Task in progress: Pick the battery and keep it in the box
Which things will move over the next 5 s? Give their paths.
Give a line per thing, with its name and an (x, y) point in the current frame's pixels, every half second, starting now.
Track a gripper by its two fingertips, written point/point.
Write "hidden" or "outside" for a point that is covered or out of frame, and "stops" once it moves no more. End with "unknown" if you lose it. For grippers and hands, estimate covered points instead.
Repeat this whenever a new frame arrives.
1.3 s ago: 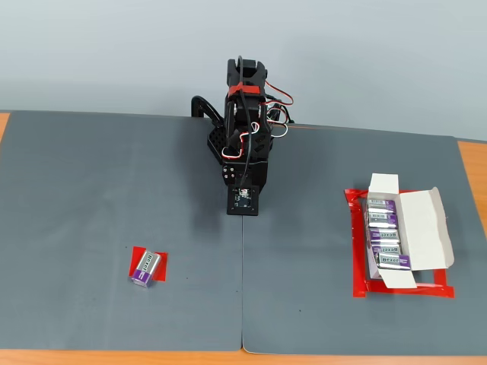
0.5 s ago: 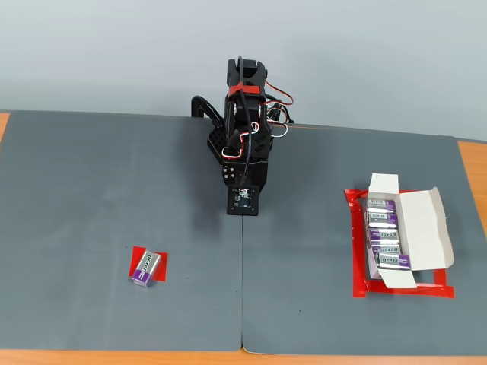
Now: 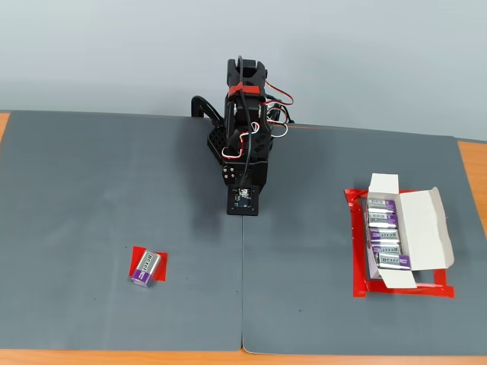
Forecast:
gripper: (243, 215)/(243, 215) (243, 215)/(243, 215) (243, 215)/(243, 215) (243, 215)/(243, 215) (243, 215)/(243, 215) (212, 221)/(212, 221) (153, 240)/(153, 240) (145, 257)/(145, 257) (151, 264)/(133, 255) (156, 273)/(136, 264) (161, 275)/(140, 266)

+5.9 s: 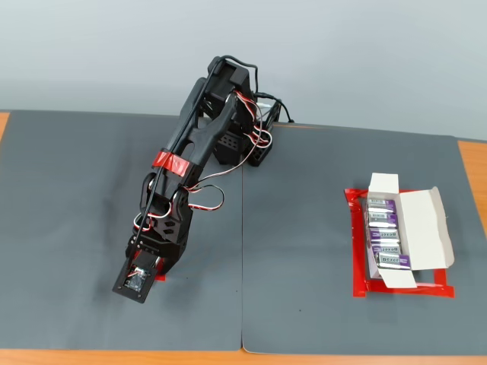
purple and silver 9V battery: hidden hidden hidden (148, 265) (198, 259) (317, 255) (380, 234) (403, 224) (399, 222) (394, 226) (387, 235)
gripper: (158, 277)/(139, 268) (158, 277)/(146, 271) (157, 277)/(148, 272) (145, 274)/(136, 269) (197, 268)/(186, 265) (332, 256)/(322, 260) (400, 228)/(395, 235) (407, 219)/(404, 227) (404, 219)/(402, 227) (398, 222)/(395, 230) (398, 224)/(393, 235)

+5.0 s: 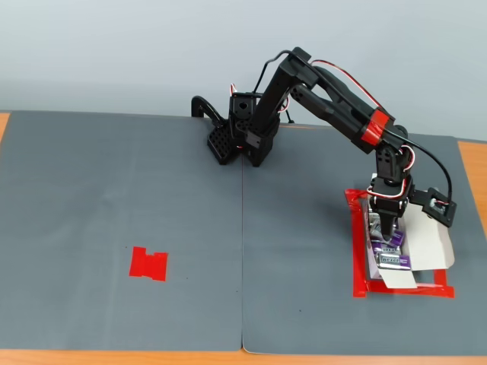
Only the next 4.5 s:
gripper: (398, 224)/(393, 235) (404, 225)/(398, 237) (398, 220)/(387, 230) (323, 203)/(322, 203) (250, 204)/(250, 204) (236, 219)/(235, 219) (234, 230)/(234, 230) (241, 225)/(241, 225) (241, 216)/(241, 216) (241, 216)/(241, 216)

